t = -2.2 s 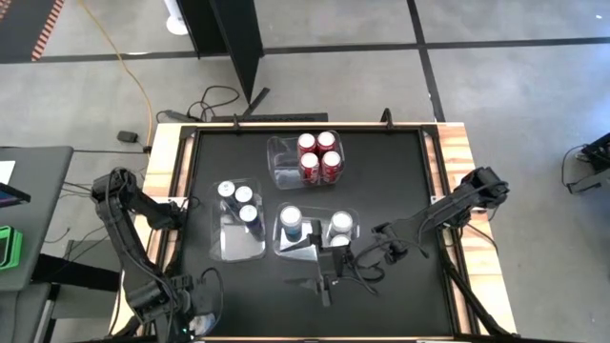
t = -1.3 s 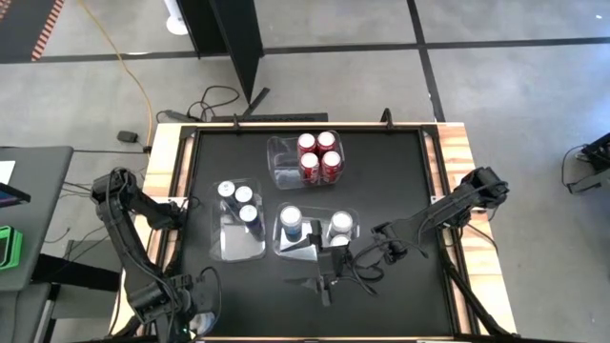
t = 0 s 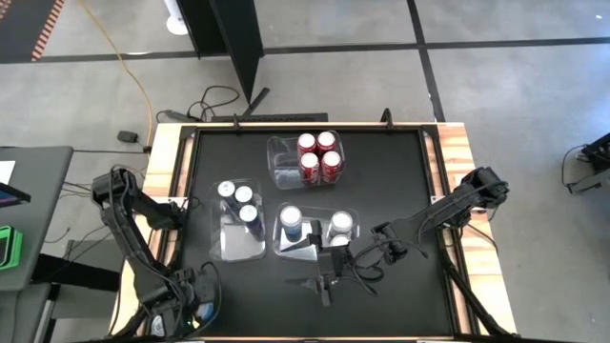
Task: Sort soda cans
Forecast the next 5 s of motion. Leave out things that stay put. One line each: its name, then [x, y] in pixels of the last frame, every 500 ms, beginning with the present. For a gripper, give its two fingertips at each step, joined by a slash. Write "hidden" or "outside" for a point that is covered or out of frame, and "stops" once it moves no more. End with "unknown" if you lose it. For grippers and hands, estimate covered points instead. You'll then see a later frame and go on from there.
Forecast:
blue and white can: [201, 313] [204, 308] [260, 266] [302, 233] [312, 227] [313, 225] stops
left gripper: [213, 307]/[199, 325] [215, 301]/[202, 320] [269, 259]/[258, 278] [309, 226]/[301, 245] [318, 219]/[310, 238] [319, 217]/[311, 239] [320, 214]/[313, 240] [311, 205]/[301, 241] [266, 217]/[265, 257] [229, 257]/[235, 294] [194, 289]/[198, 329]
right gripper: [280, 252]/[284, 281] [280, 252]/[284, 281] [307, 244]/[305, 276] [339, 251]/[335, 283] [352, 260]/[350, 292] [354, 262]/[351, 293] [354, 261]/[351, 293] [352, 260]/[350, 292] [330, 252]/[329, 284] [284, 261]/[291, 292] [254, 273]/[263, 301]

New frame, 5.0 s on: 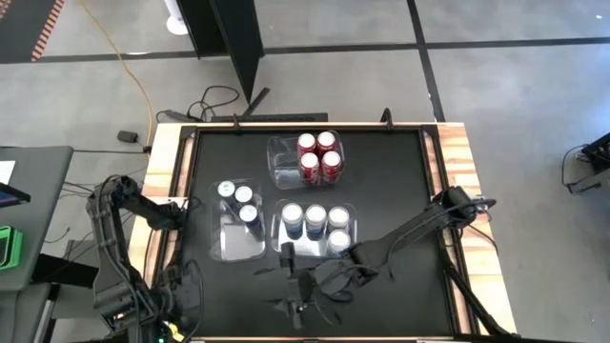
slim blue and silver can: [170, 325] [170, 325] [170, 325] [170, 325] [170, 325] [170, 325] [171, 324] [173, 324] [175, 325] [185, 310] [208, 276]
left gripper: [194, 289]/[198, 329] [183, 298]/[184, 338] [181, 304]/[175, 341] [181, 305]/[173, 341] [180, 307]/[173, 341] [178, 313]/[172, 337] [178, 315]/[173, 335] [181, 315]/[176, 335] [183, 315]/[178, 335] [193, 302]/[187, 320] [217, 269]/[208, 286]
right gripper: [254, 273]/[263, 301] [250, 256]/[254, 285] [249, 252]/[252, 282] [249, 252]/[252, 282] [249, 252]/[252, 281] [250, 252]/[252, 280] [250, 252]/[252, 280] [250, 252]/[252, 281] [250, 252]/[252, 281] [256, 254]/[257, 284] [270, 262]/[272, 290]

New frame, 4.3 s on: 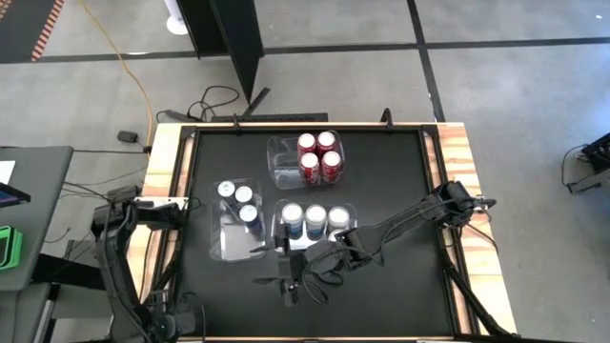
slim blue and silver can: [175, 324] [199, 290] [222, 256] [234, 235] [231, 228] [225, 220] [229, 216] [234, 217] stops
left gripper: [183, 314]/[178, 334] [207, 282]/[199, 299] [231, 250]/[220, 265] [243, 231]/[232, 244] [240, 224]/[228, 238] [232, 215]/[223, 230] [234, 210]/[227, 226] [238, 211]/[231, 227] [240, 211]/[231, 229] stops
right gripper: [250, 252]/[252, 281] [264, 259]/[266, 287] [279, 266]/[281, 294] [302, 275]/[302, 303] [314, 277]/[314, 305] [314, 272]/[313, 300] stops

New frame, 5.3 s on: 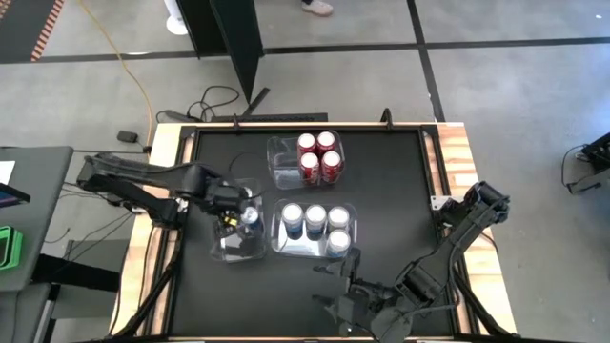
left gripper: [238, 202]/[228, 229] [227, 196]/[210, 227] [228, 188]/[216, 221] [229, 194]/[213, 226] [223, 195]/[207, 227] [217, 194]/[201, 226] [215, 177]/[207, 211] [213, 156]/[216, 191] [224, 156]/[219, 191] [218, 159]/[216, 193] [212, 163]/[213, 194]
right gripper: [313, 269]/[311, 297] [298, 247]/[295, 276] [298, 248]/[311, 277] [289, 243]/[304, 267] [287, 235]/[299, 254] [287, 226]/[296, 242] [290, 216]/[297, 227] [295, 205]/[298, 212] [275, 224]/[289, 243] [266, 229]/[276, 250] [256, 235]/[263, 258]

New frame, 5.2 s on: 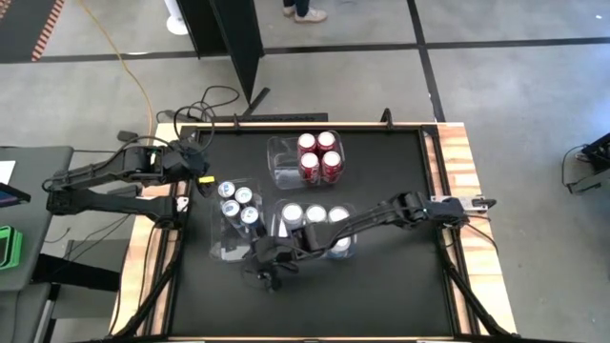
slim blue and silver can: [234, 215] [234, 215] [234, 215] [234, 215] [234, 219] [234, 225] [235, 233] [239, 245] [243, 257] [246, 265] [247, 267]
clear plastic bin: [237, 220] [237, 220] [237, 220] [237, 221] [238, 224] [238, 230] [239, 238] [243, 250] [247, 262] [249, 271] [250, 272]
slim blue and silver can: [229, 197] [229, 197] [229, 197] [229, 198] [229, 201] [229, 206] [230, 214] [231, 228] [233, 241] [233, 251] [233, 252]
slim blue and silver can: [246, 203] [246, 203] [246, 203] [246, 204] [246, 207] [246, 212] [247, 219] [248, 229] [250, 240] [251, 247] [251, 249]
slim blue and silver can: [252, 222] [252, 222] [252, 222] [252, 223] [253, 226] [254, 231] [254, 238] [259, 248] [263, 257] [266, 264] [266, 266]
left gripper: [210, 164]/[212, 194] [210, 164]/[212, 194] [210, 164]/[212, 194] [210, 164]/[212, 194] [210, 164]/[212, 194] [210, 164]/[212, 194] [210, 165]/[212, 195] [210, 167]/[212, 197] [210, 168]/[212, 199] [211, 173]/[211, 205] [212, 185]/[210, 217]
right gripper: [253, 237]/[257, 261] [257, 239]/[259, 256] [259, 241]/[261, 252] [261, 243]/[262, 250] [261, 246]/[262, 252] [261, 251]/[263, 257] [263, 259]/[265, 266] [269, 268]/[270, 275] [274, 277]/[276, 284] [278, 284]/[280, 290] [277, 284]/[280, 293]

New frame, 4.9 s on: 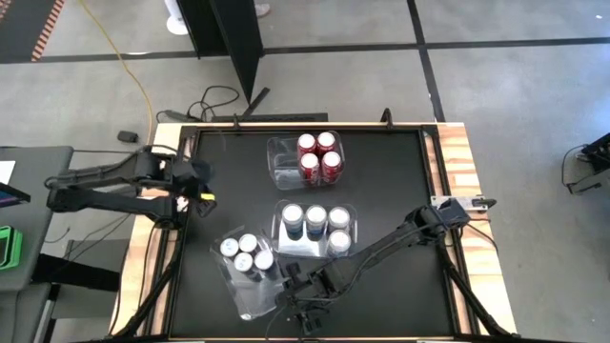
slim blue and silver can: [247, 267] [247, 267] [247, 267] [247, 267] [249, 270] [254, 276] [257, 281] stops
clear plastic bin: [250, 272] [250, 272] [250, 272] [250, 272] [252, 276] [258, 283] [262, 287] [265, 290] stops
slim blue and silver can: [233, 252] [233, 252] [233, 252] [233, 252] [234, 256] [238, 264] [241, 269] stops
slim blue and silver can: [251, 249] [251, 249] [251, 249] [251, 249] [252, 251] [256, 257] [259, 262] stops
slim blue and silver can: [266, 266] [266, 266] [266, 266] [266, 266] [268, 268] [273, 273] [276, 278] stops
left gripper: [212, 181]/[211, 213] [214, 201]/[209, 232] [220, 212]/[210, 240] [223, 226]/[211, 247] [225, 241]/[216, 255] [228, 253]/[221, 264] [230, 259]/[224, 267] [231, 262]/[226, 270] stops
right gripper: [278, 285]/[280, 292] [273, 281]/[280, 297] [265, 280]/[275, 301] [262, 281]/[274, 306] [265, 287]/[277, 311] [273, 294]/[284, 316] [289, 302]/[294, 321] [298, 308]/[299, 323] [299, 309]/[301, 318] [303, 306]/[305, 313] [305, 303]/[307, 311]

